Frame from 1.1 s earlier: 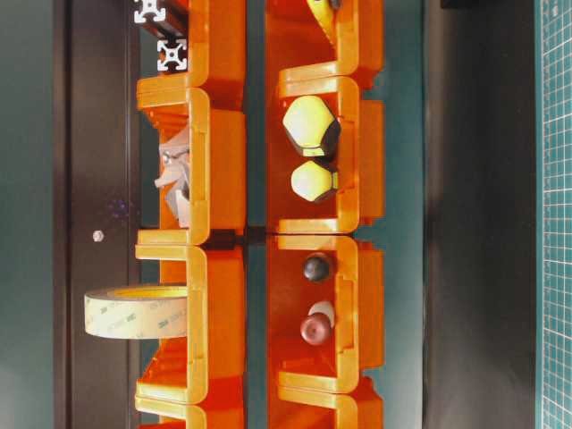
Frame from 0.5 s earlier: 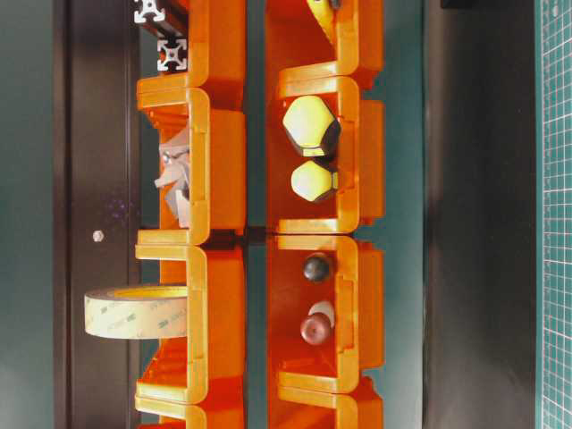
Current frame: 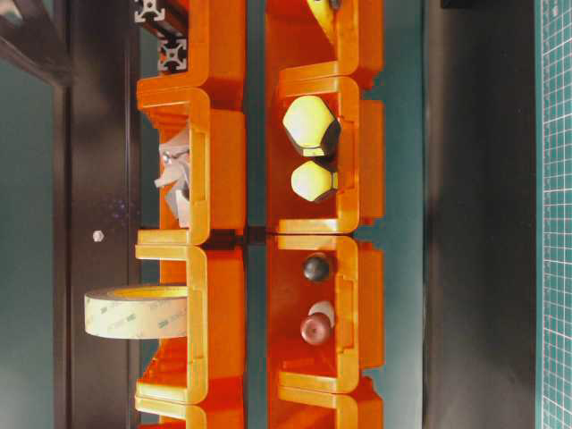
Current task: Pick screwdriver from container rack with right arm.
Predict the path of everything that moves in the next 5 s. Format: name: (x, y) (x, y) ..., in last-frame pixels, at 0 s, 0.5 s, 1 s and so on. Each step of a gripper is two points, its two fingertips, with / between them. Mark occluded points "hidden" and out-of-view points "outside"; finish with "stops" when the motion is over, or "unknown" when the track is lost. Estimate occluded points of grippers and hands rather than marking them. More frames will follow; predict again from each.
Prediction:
large yellow-black screwdriver: (312, 127) (312, 127) (312, 127) (312, 127) (312, 127) (313, 127) (293, 119) (275, 92) (268, 41) (272, 10) (350, 46)
black two-finger gripper: (66, 85)/(73, 73) (128, 119)/(137, 103) (154, 81)/(182, 72) (220, 97)/(326, 73) (253, 139)/(349, 138) (285, 141)/(348, 141) (270, 127)/(325, 130) (254, 117)/(308, 122) outside outside outside

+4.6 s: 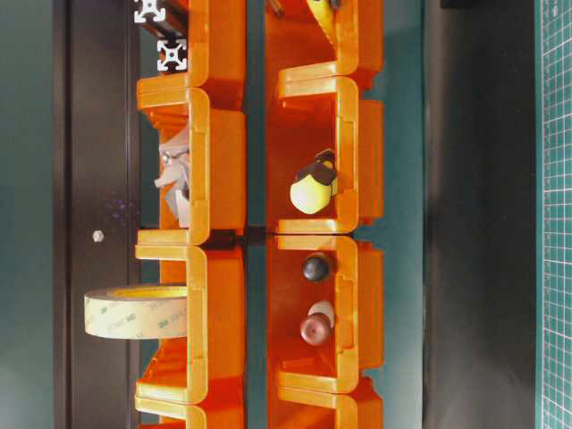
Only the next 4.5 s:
large yellow-black screwdriver: (273, 5) (368, 55) (462, 105) (537, 181) (558, 192) hidden hidden hidden hidden hidden
black two-finger gripper: outside outside (435, 123)/(540, 73) (494, 188)/(566, 149) (525, 198)/(570, 158) (544, 194)/(570, 152) (562, 190)/(570, 146) (469, 160)/(514, 142) (283, 71)/(362, 85) (223, 3)/(264, 11)

